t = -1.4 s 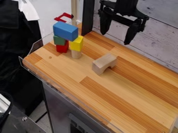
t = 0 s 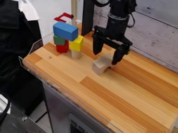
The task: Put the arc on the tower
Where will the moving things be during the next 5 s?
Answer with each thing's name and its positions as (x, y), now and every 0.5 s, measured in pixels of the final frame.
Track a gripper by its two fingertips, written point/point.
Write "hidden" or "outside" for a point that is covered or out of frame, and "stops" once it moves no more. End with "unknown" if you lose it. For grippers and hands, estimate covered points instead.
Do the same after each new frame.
wooden arch block: (104, 64) (104, 64) (104, 64) (107, 53) (112, 35) (118, 14) (103, 3) (87, 1) (76, 9) (66, 18) (67, 18)
black robot gripper: (96, 54)/(114, 64) (95, 56)/(112, 66) (94, 58)/(111, 67) (97, 49)/(114, 56) (103, 33)/(120, 37) (110, 12)/(126, 13) outside outside outside (64, 17)/(74, 13) (65, 18)/(74, 14)

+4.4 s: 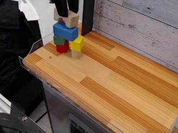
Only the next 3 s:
black robot gripper: (64, 17)/(74, 13) (65, 17)/(74, 14) (65, 18)/(75, 14) (65, 18)/(75, 13) (62, 11)/(78, 5) outside (87, 15)/(113, 18)

